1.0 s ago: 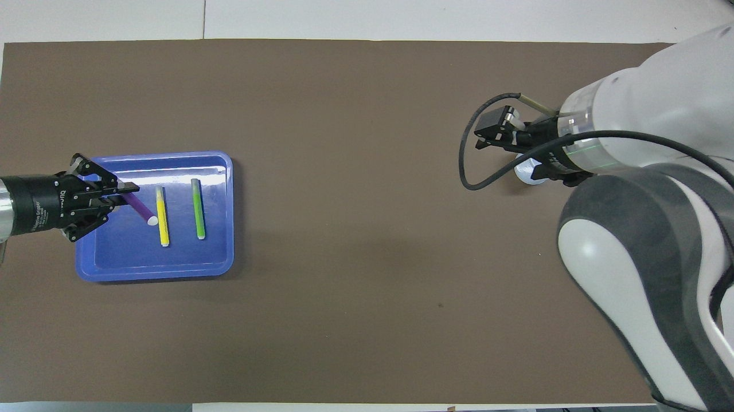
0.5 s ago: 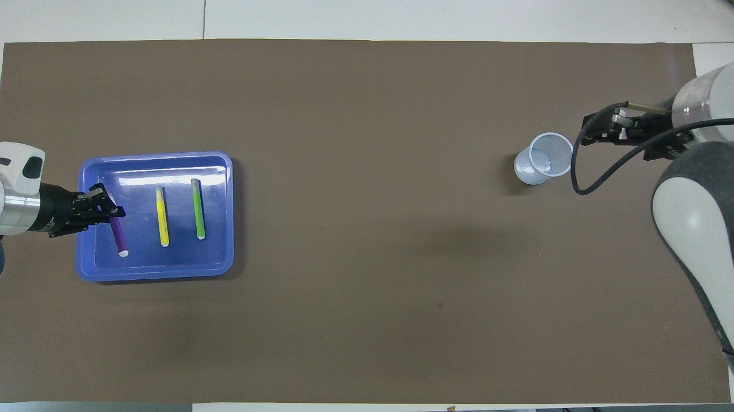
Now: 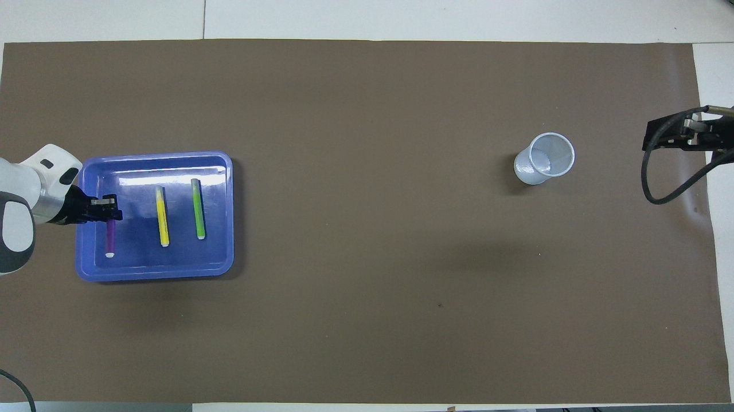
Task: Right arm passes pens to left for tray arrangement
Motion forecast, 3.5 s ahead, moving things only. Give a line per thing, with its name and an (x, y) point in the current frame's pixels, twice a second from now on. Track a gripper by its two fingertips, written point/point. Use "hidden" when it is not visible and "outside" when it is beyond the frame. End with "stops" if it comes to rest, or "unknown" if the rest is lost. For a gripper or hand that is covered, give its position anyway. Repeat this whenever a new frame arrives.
purple pen: (110, 229) (112, 230) (127, 227) stops
robot's left gripper: (116, 214)/(109, 216) (120, 212)/(105, 215) (123, 205)/(82, 211) (92, 177)/(42, 180) (67, 193)/outside (61, 191)/outside (58, 188)/outside (75, 190)/(10, 192)
robot's right gripper: (713, 154)/(648, 141) (702, 169)/(636, 159) (703, 173)/(636, 163) (703, 176)/(636, 169) (703, 175)/(636, 171) (701, 174)/(633, 171) (700, 174)/(633, 171) (693, 178)/(628, 174)

